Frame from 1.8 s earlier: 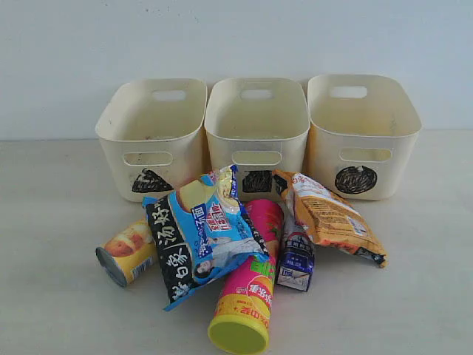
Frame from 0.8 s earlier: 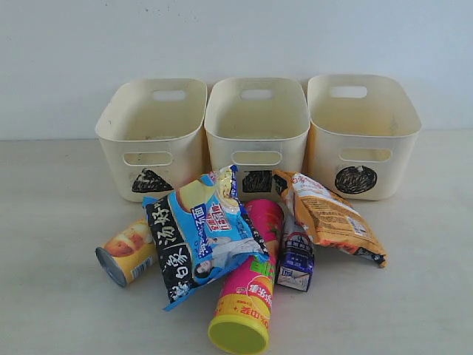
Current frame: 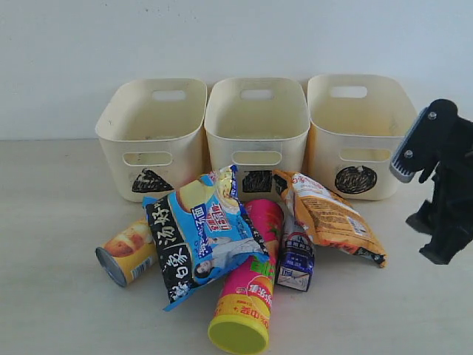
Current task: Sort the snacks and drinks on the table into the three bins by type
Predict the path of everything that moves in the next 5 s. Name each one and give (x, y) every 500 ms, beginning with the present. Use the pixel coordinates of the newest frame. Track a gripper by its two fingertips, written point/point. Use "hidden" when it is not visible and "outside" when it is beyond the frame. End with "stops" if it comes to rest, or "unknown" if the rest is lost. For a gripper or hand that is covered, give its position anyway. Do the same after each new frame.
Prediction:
orange snack bag: (330, 217) (330, 217) (328, 216) (328, 213) (340, 179) (362, 106) (361, 50) (349, 72) (334, 113) (330, 120) (330, 120)
robot's right gripper: (410, 224)/(432, 186) (364, 263)/(401, 207) (328, 250)/(364, 198) (334, 232)/(345, 217) (345, 229)/(356, 213) (366, 126)/(387, 117) (336, 64)/(355, 63) (343, 88)/(359, 88) (329, 90)/(375, 91) (373, 84)/(373, 84) (362, 104)/(362, 104)

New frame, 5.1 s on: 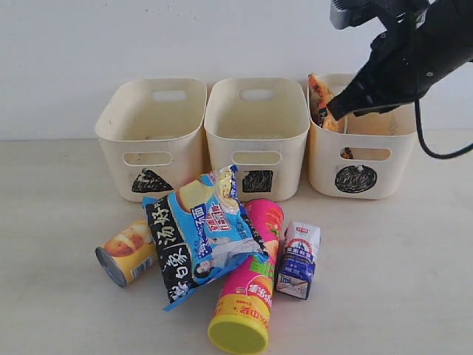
blue noodle packet: (202, 234) (202, 234) (202, 234) (202, 234) (202, 234) (210, 226) (214, 222) hidden (265, 85) (337, 48) (382, 93)
yellow chip can: (157, 230) (157, 230) (157, 230) (157, 230) (157, 230) (156, 222) stops
robot's right gripper: (351, 109)/(351, 109) (264, 179)/(264, 179) (165, 278)/(165, 278) (179, 300)/(176, 229) (194, 307)/(187, 243) (191, 293)/(185, 235) (201, 236)/(201, 235) (217, 169)/(217, 167) (252, 79)/(252, 77) (319, 27)/(320, 26) (387, 71)/(390, 71)

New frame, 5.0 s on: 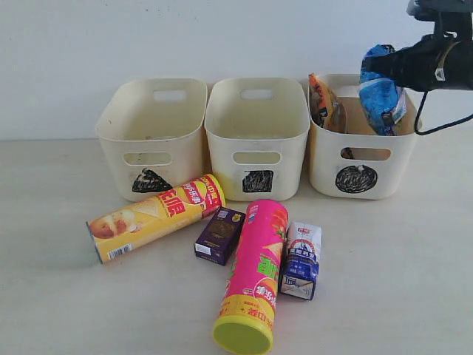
blue noodle packet: (382, 93) (358, 126) stops
robot's right gripper: (387, 71)/(390, 71) (415, 64)/(436, 63) (469, 122)/(470, 122) outside outside outside outside outside outside outside outside

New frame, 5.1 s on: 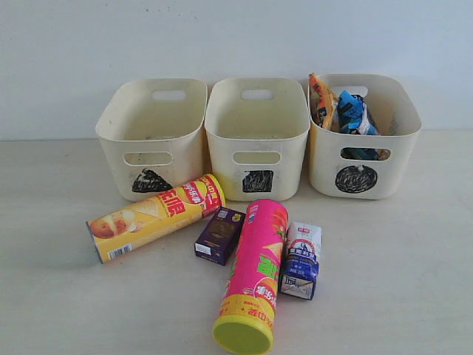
yellow chip can: (156, 218) (156, 218) (156, 218) (156, 218) (156, 218) (156, 218) (156, 218) (156, 218) (152, 214) (127, 216) (116, 96)
robot's left gripper: outside outside outside outside outside (115, 175)/(143, 201) (124, 200)/(154, 237) (136, 214)/(164, 242) (139, 216)/(159, 238) (109, 226)/(126, 249) (99, 106)/(134, 120)

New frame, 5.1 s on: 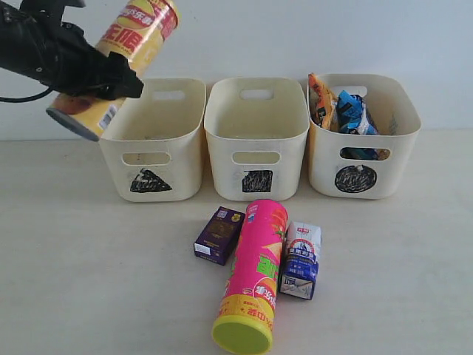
yellow chip can: (115, 65) (142, 44) (154, 109) (163, 143) (163, 143) (163, 143) (163, 143) hidden hidden hidden (163, 143)
blue and white milk carton: (301, 261) (301, 261) (301, 261) (301, 261) (301, 261) (301, 261) (301, 261) (304, 261) (309, 262) (315, 263) (325, 266)
robot's left gripper: (101, 85)/(139, 93) (126, 68)/(161, 71) (130, 97)/(173, 99) (126, 90)/(177, 95) (140, 92)/(142, 93) (170, 163)/(172, 164) (233, 208)/(235, 210) (237, 243)/(269, 268) (241, 259)/(278, 285) (248, 260)/(288, 287) (245, 278)/(281, 304)

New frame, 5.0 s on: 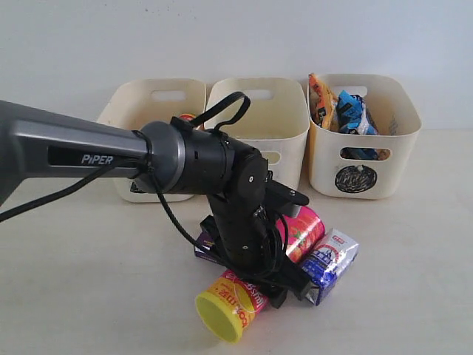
pink chip can: (262, 272) (259, 221) (219, 105) (163, 51) (158, 76) (173, 126) stops
robot's left gripper: (245, 278)/(281, 304) (243, 249)/(280, 275) (202, 108)/(243, 122) (139, 51)/(178, 58) (149, 86)/(182, 93) (133, 98)/(183, 109) (131, 98)/(135, 100) (155, 139)/(156, 140) (187, 195)/(189, 197) (195, 211)/(237, 250) (202, 224)/(246, 256)

